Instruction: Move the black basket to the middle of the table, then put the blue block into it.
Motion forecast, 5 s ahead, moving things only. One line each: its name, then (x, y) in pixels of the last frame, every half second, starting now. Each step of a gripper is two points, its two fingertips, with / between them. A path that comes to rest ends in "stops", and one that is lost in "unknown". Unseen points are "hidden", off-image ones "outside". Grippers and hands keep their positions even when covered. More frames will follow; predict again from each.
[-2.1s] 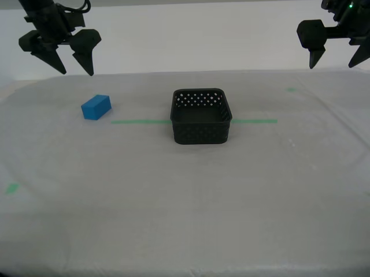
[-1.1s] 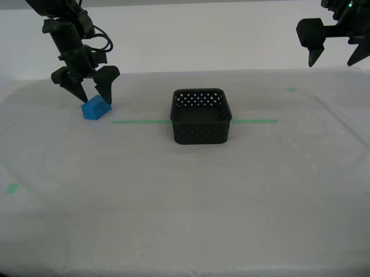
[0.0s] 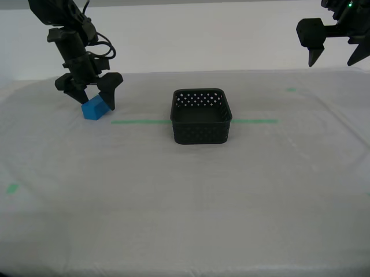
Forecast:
blue block: (96, 107) (96, 107) (97, 107) (99, 108) (99, 108) (102, 110) (114, 85) (154, 75) (188, 72) (198, 75) (197, 81)
left gripper: (88, 107)/(113, 110) (88, 107)/(113, 110) (89, 107)/(110, 110) (92, 107)/(105, 111) (92, 107)/(105, 110) (94, 108)/(110, 111) (104, 84)/(123, 87) (144, 75)/(163, 76) (179, 74)/(199, 74) (189, 79)/(208, 78) (188, 86)/(207, 84)

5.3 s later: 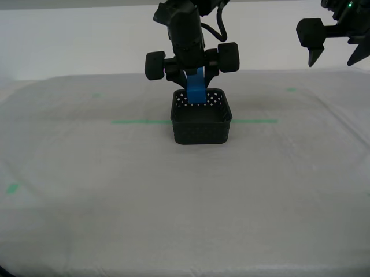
blue block: (196, 85) (196, 84) (198, 96) (200, 110) (201, 116) stops
left gripper: (187, 90)/(206, 88) (188, 90)/(206, 87) (186, 90)/(211, 88) (183, 90)/(216, 89) (180, 87)/(216, 86) (176, 82)/(212, 81) (163, 76)/(199, 74) (120, 72)/(156, 70) (89, 69)/(126, 68) (66, 69)/(104, 68) (63, 67)/(100, 66)

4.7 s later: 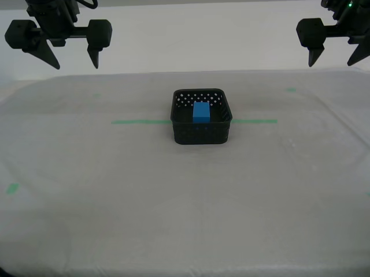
left gripper: (59, 69)/(97, 69) (65, 65)/(102, 64) stops

